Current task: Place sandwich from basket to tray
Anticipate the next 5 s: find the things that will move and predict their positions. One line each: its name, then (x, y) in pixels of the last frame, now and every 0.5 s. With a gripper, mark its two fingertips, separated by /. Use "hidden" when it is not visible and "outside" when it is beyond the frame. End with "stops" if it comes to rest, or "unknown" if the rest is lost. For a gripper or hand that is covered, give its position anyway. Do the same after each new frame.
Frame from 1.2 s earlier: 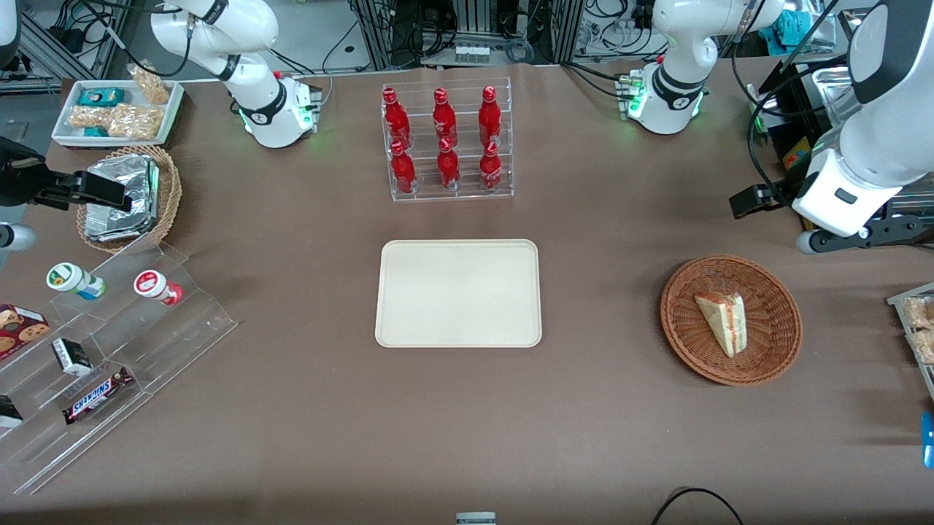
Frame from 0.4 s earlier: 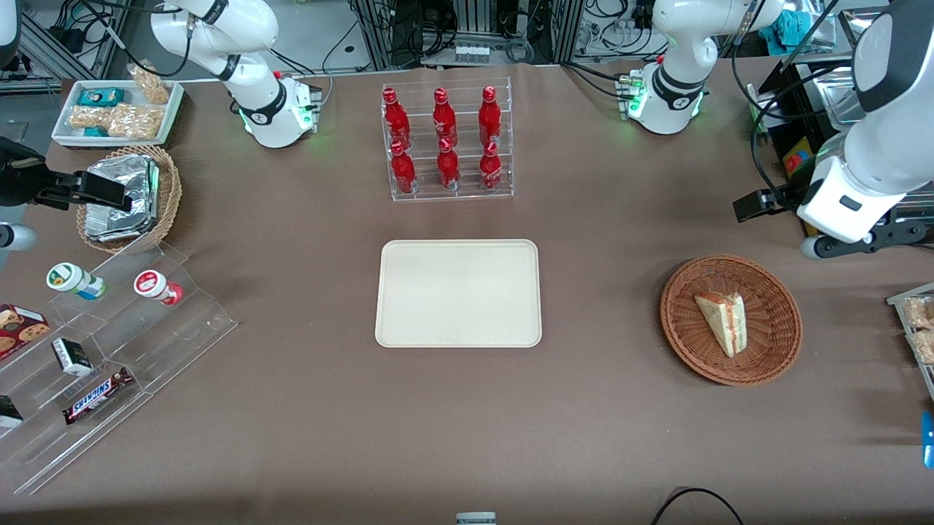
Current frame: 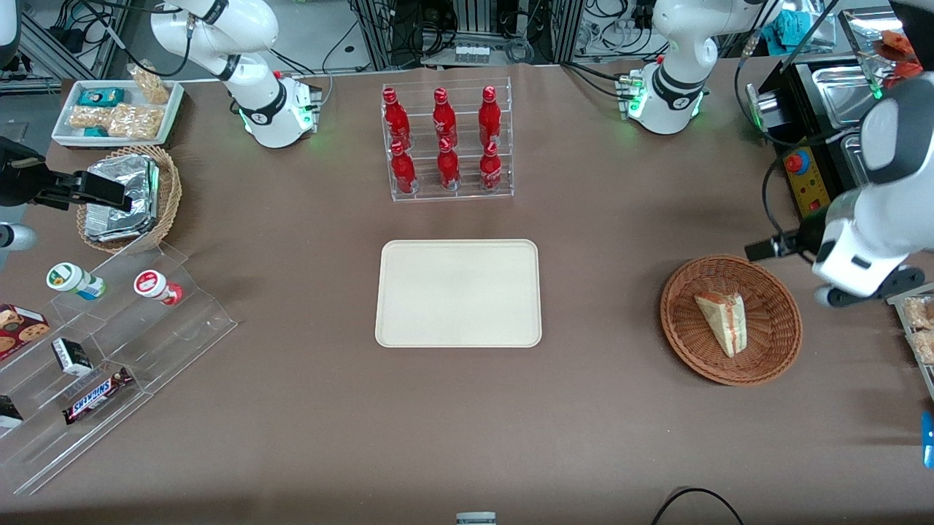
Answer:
wrapped triangular sandwich: (724, 321) (724, 321) (724, 321) (724, 321) (723, 322) (681, 315) (592, 296) (512, 293) (464, 288) (455, 286) (455, 287)
gripper: (750, 254)/(800, 239) (726, 301)/(767, 287) (723, 314)/(760, 299) (708, 319)/(742, 304) (712, 316)/(728, 308) (690, 304)/(698, 300) (585, 269)/(592, 267) (504, 275)/(511, 274) (452, 264)/(460, 264) (445, 271)/(462, 271) (451, 292)/(490, 286)

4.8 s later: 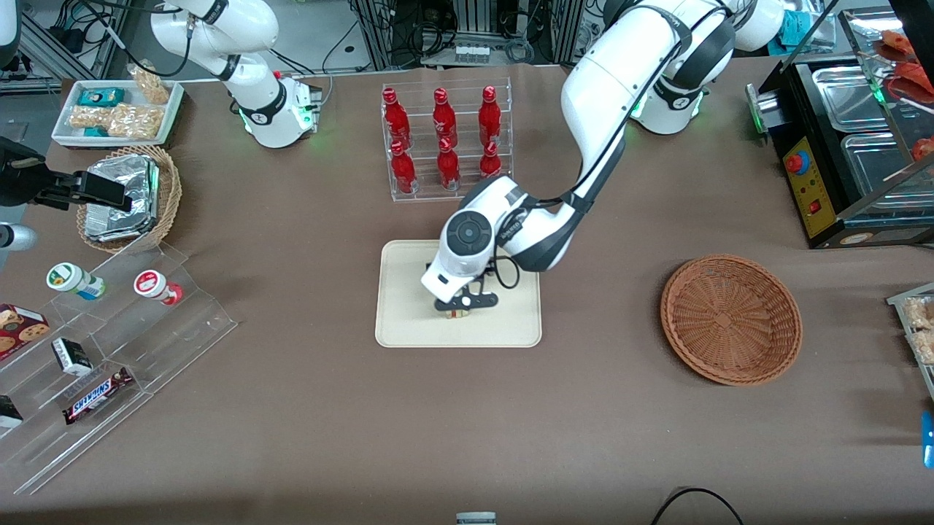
gripper: (441, 278)/(474, 276) (492, 306)/(533, 295) (629, 276)/(677, 264) (748, 236)/(801, 229) (766, 212)/(824, 205) (756, 208)/(813, 202) (762, 199)/(819, 192) stops

